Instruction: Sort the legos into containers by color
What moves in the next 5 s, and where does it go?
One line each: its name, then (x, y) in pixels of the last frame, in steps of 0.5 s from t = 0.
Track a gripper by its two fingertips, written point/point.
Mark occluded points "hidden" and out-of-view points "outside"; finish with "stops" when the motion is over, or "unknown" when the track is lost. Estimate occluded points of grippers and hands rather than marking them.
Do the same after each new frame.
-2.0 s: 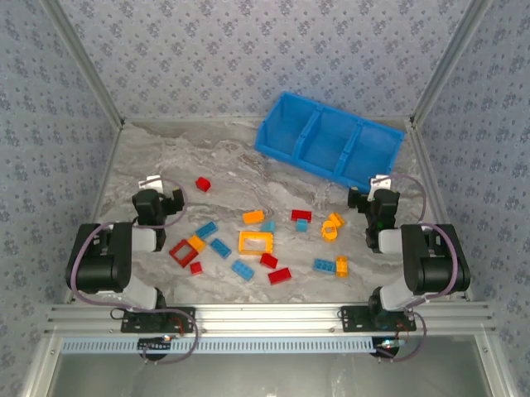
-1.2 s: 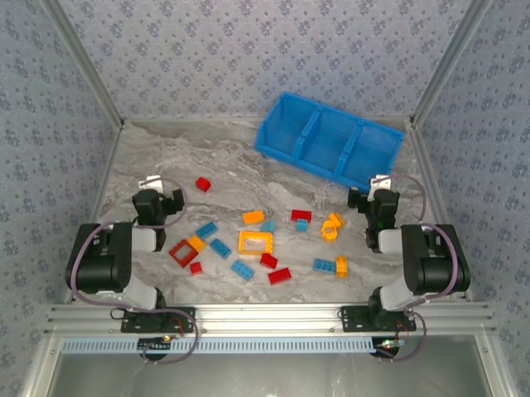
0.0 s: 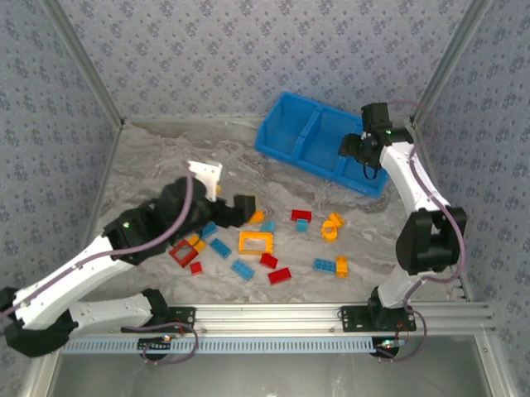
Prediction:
blue three-compartment bin: (330, 144) (330, 144) (320, 147) (303, 151) (286, 156) (279, 158) stops
robot's left gripper: (220, 189)/(251, 197) (240, 194)/(273, 206) (228, 193)/(262, 204) (208, 197)/(242, 205) (197, 202)/(232, 207) (155, 203)/(181, 188) (181, 194)/(194, 177) (191, 188)/(202, 171) (197, 188)/(205, 176) (197, 190)/(204, 179) (196, 193)/(199, 188)
robot's right gripper: (346, 151)/(368, 160) (339, 152)/(352, 157) (344, 151)/(350, 153) (314, 157)/(319, 157) (301, 161)/(306, 161) (295, 148)/(309, 147) (240, 227)/(254, 213) (233, 232)/(248, 215) stops

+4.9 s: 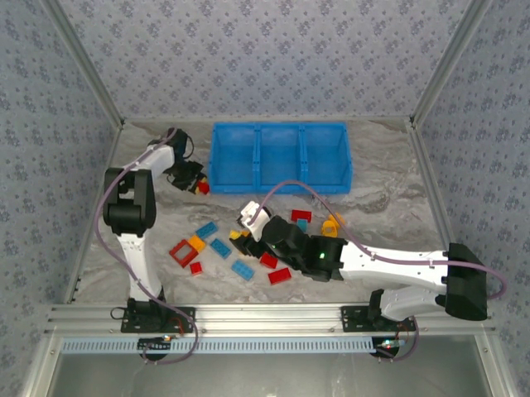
small red square brick: (204, 187) (208, 163) (233, 164) (228, 173) (224, 176) (224, 176) (224, 176) (224, 176) (224, 176) hidden hidden
yellow window frame brick: (256, 242) (256, 242) (256, 242) (256, 242) (256, 242) (256, 242) (256, 242) (256, 242) (251, 233) (290, 188) (321, 156)
robot's left gripper: (199, 190)/(202, 185) (208, 156)/(215, 151) (226, 162)/(233, 160) (224, 172)/(231, 171) (221, 168)/(235, 168) (215, 164)/(235, 161) (188, 240)/(208, 240) (191, 244)/(210, 242) (193, 241)/(213, 239) (223, 215)/(243, 216) (266, 190)/(289, 195)
robot's right gripper: (233, 231)/(249, 214) (250, 207)/(269, 194) (271, 193)/(292, 185) (273, 197)/(294, 189) (275, 198)/(296, 191) (280, 217)/(295, 216) (270, 240)/(280, 242) (270, 240)/(275, 241) (265, 234)/(266, 235) (302, 192)/(303, 192) (331, 159)/(331, 160)

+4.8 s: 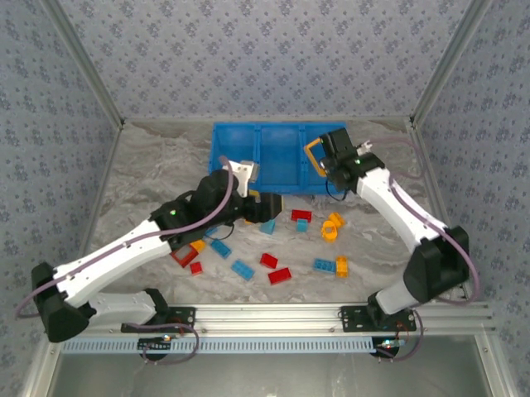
yellow window frame brick: (320, 156) (321, 157) (321, 161) (320, 166) stops
long blue brick: (206, 230) hidden hidden hidden hidden (206, 230) (206, 231) (206, 231) (207, 229) (214, 218) hidden
robot's left gripper: (258, 195)/(280, 199) (267, 186)/(290, 193) (267, 188)/(290, 195) (257, 193)/(280, 199) (230, 210)/(255, 209) (195, 224)/(221, 222) (197, 224)/(221, 229) (198, 226)/(217, 231) (201, 229)/(213, 233) (224, 201)/(234, 203) (275, 170)/(284, 172)
robot's right gripper: (334, 168)/(335, 170) (330, 168)/(330, 169) (325, 173)/(325, 174) (324, 161)/(325, 171) (328, 131)/(338, 145) (263, 232)/(282, 222) (249, 249)/(266, 235) (248, 252)/(265, 237) (246, 252)/(264, 238) (259, 234)/(279, 222) (292, 207)/(315, 200)

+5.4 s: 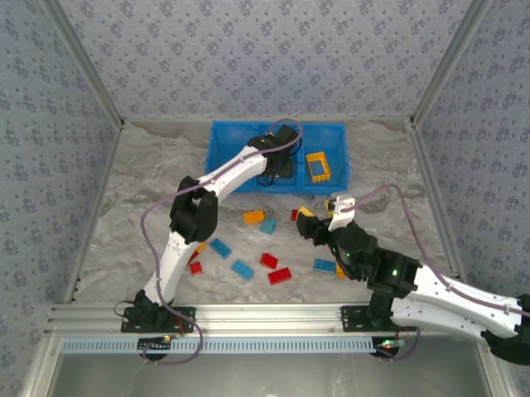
round yellow brick: hidden hidden (329, 231) hidden hidden hidden hidden (335, 179) hidden (333, 179) (333, 179)
robot's left gripper: (267, 171)/(284, 172) (274, 159)/(293, 158) (259, 216)/(278, 219) (241, 244)/(258, 248) (243, 244)/(261, 247) (260, 226)/(279, 230) (274, 208)/(294, 213) (273, 208)/(293, 214) (222, 221)/(243, 218) (177, 255)/(190, 244) (183, 247)/(191, 237)
robot's right gripper: (302, 208)/(326, 203) (332, 217)/(356, 219) (325, 237)/(347, 238) (320, 234)/(338, 234) (319, 231)/(329, 231) (320, 187)/(332, 187) (329, 171)/(340, 170) (322, 170)/(339, 168) (305, 171)/(324, 169) (252, 256)/(265, 245) (244, 257)/(257, 246)

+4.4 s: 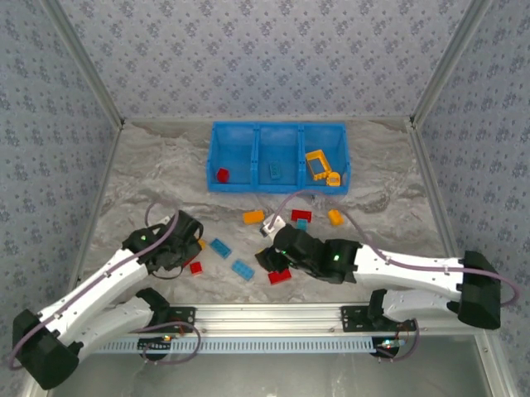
red window frame brick: (184, 253) (181, 252) (178, 251) (176, 251) (205, 199) (231, 160) (237, 153) (236, 156) stops
robot's left gripper: (176, 256)/(192, 246) (182, 248)/(190, 238) (177, 247)/(184, 237) (179, 242)/(179, 241) (210, 180)/(210, 180) (235, 149)/(235, 149) (240, 140)/(240, 139) (240, 143)/(242, 133) (238, 136)/(239, 125) (249, 158)/(259, 150) (234, 243)/(249, 248)
robot's right gripper: (260, 251)/(273, 241) (245, 257)/(257, 245) (244, 257)/(257, 246) (243, 258)/(254, 247) (237, 223)/(252, 210) (244, 179)/(263, 169) (221, 182)/(238, 169) (227, 185)/(244, 172) (254, 187)/(274, 177) (301, 199)/(321, 195) (298, 223)/(318, 223)

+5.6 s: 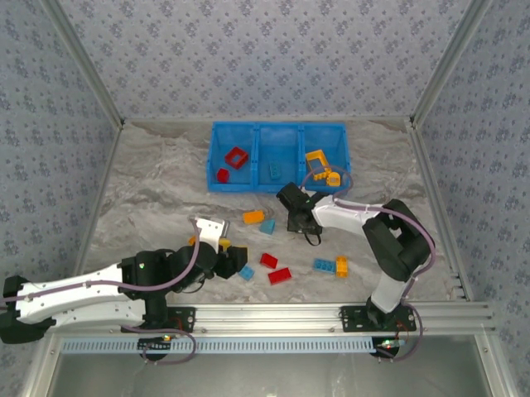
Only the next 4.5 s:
robot's left gripper: (229, 243)/(245, 248) (231, 243)/(247, 248) (232, 232)/(249, 236) (230, 223)/(248, 227) (228, 224)/(247, 227) (228, 225)/(246, 228) (195, 245)/(213, 240) (187, 274)/(206, 266) (190, 274)/(202, 269) (201, 243)/(209, 240)
robot's right gripper: (296, 224)/(310, 226) (297, 219)/(307, 221) (280, 204)/(289, 204) (277, 172)/(286, 172) (267, 170)/(276, 170) (266, 167)/(278, 168) (253, 199)/(267, 193) (242, 293)/(251, 274) (235, 288)/(245, 269) (238, 263)/(252, 245)

